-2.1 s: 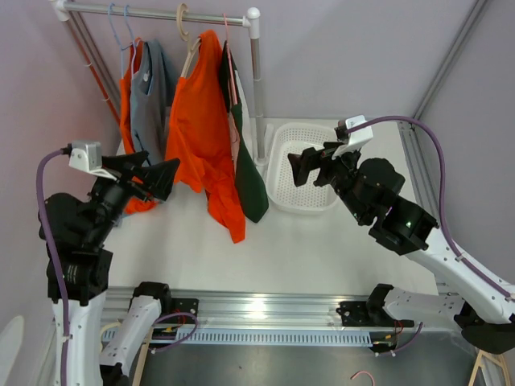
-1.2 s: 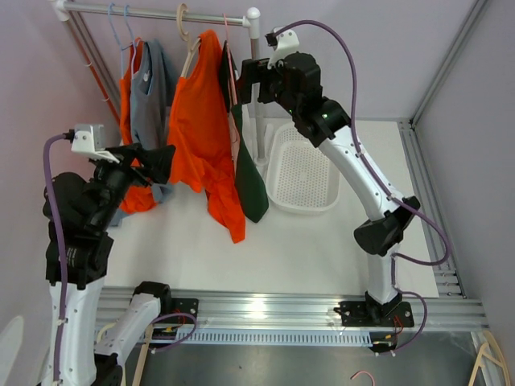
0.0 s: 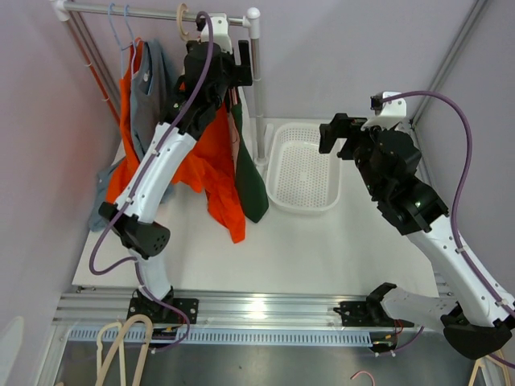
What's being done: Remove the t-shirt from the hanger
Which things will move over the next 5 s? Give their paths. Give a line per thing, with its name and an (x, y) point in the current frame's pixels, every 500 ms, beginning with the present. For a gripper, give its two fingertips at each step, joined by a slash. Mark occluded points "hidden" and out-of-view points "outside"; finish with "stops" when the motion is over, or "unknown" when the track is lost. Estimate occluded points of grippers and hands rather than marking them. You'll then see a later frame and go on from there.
green and white t-shirt: (245, 149) (245, 149) (239, 140) (230, 138) (221, 141) (233, 176) (241, 177) (248, 182) (246, 188) (258, 173) (259, 124)
pink wire hanger: (231, 76) (231, 76) hidden (212, 66) (194, 68) (205, 92) (207, 100) (220, 93) (231, 105) (221, 159) (199, 183)
orange t-shirt: (204, 141) (204, 141) (203, 142) (201, 143) (197, 143) (201, 146) (208, 149) (207, 151) (199, 151) (205, 148) (196, 134)
robot's left gripper: (216, 63)/(247, 63) (230, 56)/(241, 56) (235, 49)/(235, 49) (217, 49)/(217, 49) (200, 52)/(200, 52) (197, 74)/(197, 74) (196, 79)/(196, 79) (211, 70)/(211, 70) (217, 73)/(217, 73) (217, 114)/(217, 114) (193, 152)/(193, 152)
robot's right gripper: (323, 124)/(358, 125) (328, 127)/(364, 129) (331, 128)/(366, 129) (327, 132)/(362, 132) (306, 147)/(338, 140) (247, 201)/(271, 178) (237, 188)/(240, 185) (254, 209)/(254, 209) (258, 233)/(258, 233) (270, 157)/(270, 157) (276, 49)/(277, 49)

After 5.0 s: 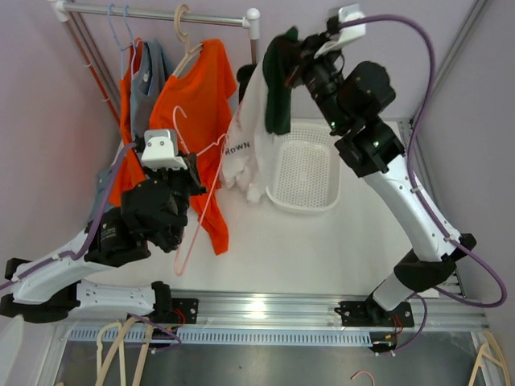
green and white t-shirt: (259, 121) (289, 126) (290, 143) (289, 157) (293, 157) stops
pink wire hanger: (198, 185) (197, 184) (202, 173) (208, 137) (216, 106) (223, 82) (228, 74) (236, 75) (229, 80) (234, 77) (229, 81)
orange t-shirt: (196, 133) (201, 127) (202, 127) (205, 128) (204, 130) (203, 133) stops
robot's left gripper: (192, 152)/(192, 152) (187, 153)/(187, 153) (194, 148)/(194, 148) (201, 101)/(201, 101) (215, 67)/(215, 67) (227, 37)/(227, 37) (229, 42)/(229, 42) (212, 58)/(231, 60) (151, 18)/(186, 22) (176, 40)/(205, 46) (183, 38)/(199, 40)
robot's right gripper: (280, 37)/(280, 37) outside (304, 67)/(304, 67) (301, 175)/(301, 175) (302, 145)/(330, 148) (328, 126)/(361, 132) (328, 137)/(360, 141) (325, 140)/(357, 143) (321, 141)/(352, 144) stops

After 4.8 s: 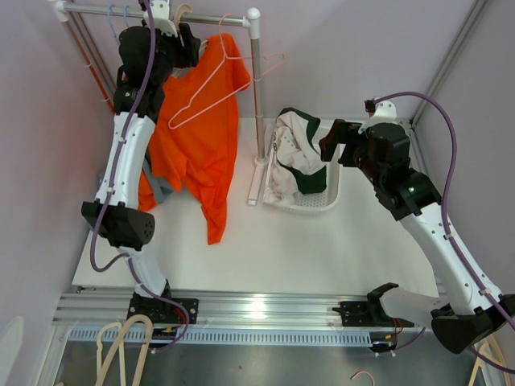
pink wire hanger: (227, 82) (233, 78) (227, 80) (229, 80) (230, 80) (232, 80) stops
orange t-shirt: (200, 133) (201, 131) (200, 123) (201, 130) (197, 160) (199, 164) (207, 176) (213, 191) (225, 201) (234, 215) (230, 217)
beige plastic hanger: (187, 64) (185, 63) (182, 55) (176, 63) hidden hidden hidden (189, 129) (187, 151) (140, 210) (140, 182)
robot's left gripper: (180, 38)/(199, 41) (194, 38)/(194, 38) (189, 27)/(189, 27) (182, 38)/(182, 38) (148, 64)/(148, 64) (163, 88)/(163, 88) (164, 90)/(164, 90) (156, 79)/(156, 79) (183, 107)/(183, 107) (152, 156)/(152, 156) (133, 129)/(133, 129)
robot's right gripper: (321, 141)/(353, 143) (321, 141)/(353, 143) (321, 141)/(352, 143) (304, 144)/(334, 140) (246, 196)/(266, 170) (211, 192)/(214, 187) (223, 196)/(224, 195) (244, 242)/(244, 241) (233, 205)/(233, 205) (250, 197)/(250, 197) (223, 215)/(223, 214)

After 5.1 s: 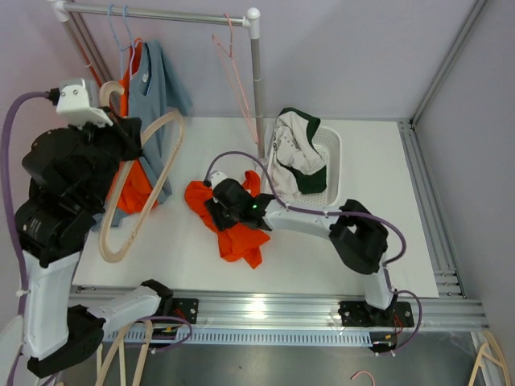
orange t-shirt: (229, 217) (229, 216) (230, 235) (258, 206) (293, 163) (300, 168) stops
beige plastic hanger: (141, 173) (154, 139) (156, 124) (169, 110) (184, 96) (195, 82) (200, 66) (208, 59) (213, 59) (214, 60) (210, 61)
robot's left gripper: (140, 118)/(140, 118) (156, 84)/(156, 84) (153, 70)/(153, 70) (160, 64)/(160, 64) (182, 48)/(182, 48) (196, 37)/(196, 37) (196, 13)/(196, 13) (207, 5)/(207, 5) (217, 7)/(217, 7) (214, 8)/(214, 8) (212, 8)/(212, 8)
robot's right gripper: (214, 223)/(225, 216) (211, 226)/(224, 217) (231, 227)/(231, 226) (290, 151)/(291, 151) (321, 119)/(321, 119) (293, 165)/(309, 165) (290, 166)/(315, 167) (290, 157)/(316, 158) stops

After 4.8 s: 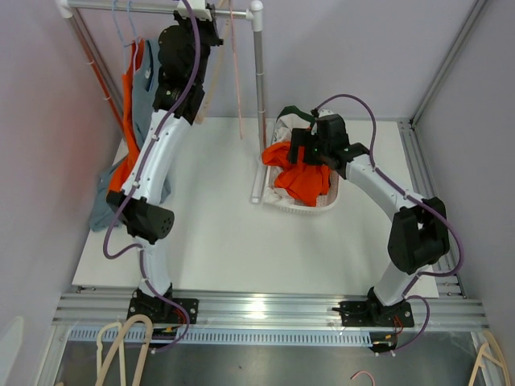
beige plastic hanger: (211, 60) (208, 63) (212, 68) (217, 73) (221, 75) stops
blue-grey t-shirt: (147, 133) (147, 133) (147, 133) (147, 133) (147, 133) (147, 133) (147, 133) (147, 133) (148, 133) (155, 126) (161, 116)
light blue wire hanger: (140, 68) (140, 68) (140, 69) (141, 70) (141, 71) hidden hidden hidden hidden hidden (149, 56)
second orange t-shirt: (130, 141) (130, 141) (132, 141) (134, 141) (135, 141) (135, 141) (135, 141) (135, 141) (136, 140) (144, 136) (147, 127)
robot's left gripper: (212, 8)/(212, 8) (210, 17)/(210, 17) (209, 36)/(209, 36) (219, 40)/(219, 40) (218, 46)/(233, 49) (168, 30)/(202, 33) (133, 38)/(163, 36) (135, 45)/(157, 42) (140, 49)/(154, 46) (149, 49)/(149, 49) (151, 36)/(151, 36)
robot's right gripper: (289, 157)/(314, 158) (288, 156)/(313, 157) (287, 157)/(312, 158) (287, 157)/(311, 158) (285, 158)/(310, 158) (282, 160)/(306, 160) (278, 161)/(302, 160) stops

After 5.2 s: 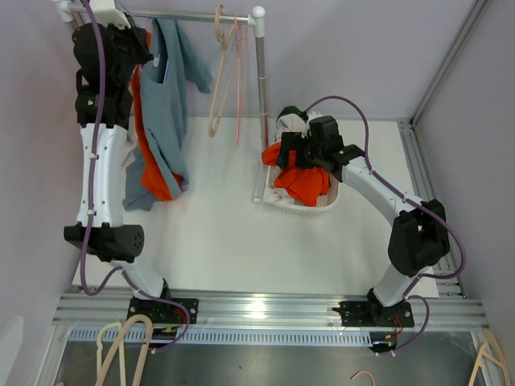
blue-grey t-shirt: (163, 113) (179, 125) (187, 153) (191, 175) (197, 185) (205, 214) (209, 214) (228, 209) (261, 202) (305, 152) (304, 133)
light blue wire hanger: (149, 56) (162, 76) hidden hidden hidden (192, 157) (176, 172) (137, 227) (133, 225) (144, 193) (142, 193)
second orange t-shirt: (148, 125) (154, 129) (151, 124) (148, 121) (148, 121) (143, 127) (149, 127) (153, 130) (162, 138) (167, 137) (164, 130)
robot's left gripper: (145, 31)/(145, 31) (160, 55)/(160, 55) (157, 115)/(157, 115) (150, 127)/(150, 127) (154, 130)/(154, 130) (171, 117)/(171, 117) (166, 130)/(166, 130) (130, 207)/(130, 207) (123, 191)/(123, 191) (136, 165)/(136, 165) (133, 161)/(133, 161)
robot's right gripper: (276, 162)/(301, 161) (274, 162)/(300, 159) (257, 201)/(282, 185) (212, 244)/(231, 217) (201, 229)/(202, 229) (223, 269)/(223, 269) (225, 261)/(225, 260) (257, 209)/(258, 209) (295, 143)/(295, 143) (314, 24)/(315, 24) outside

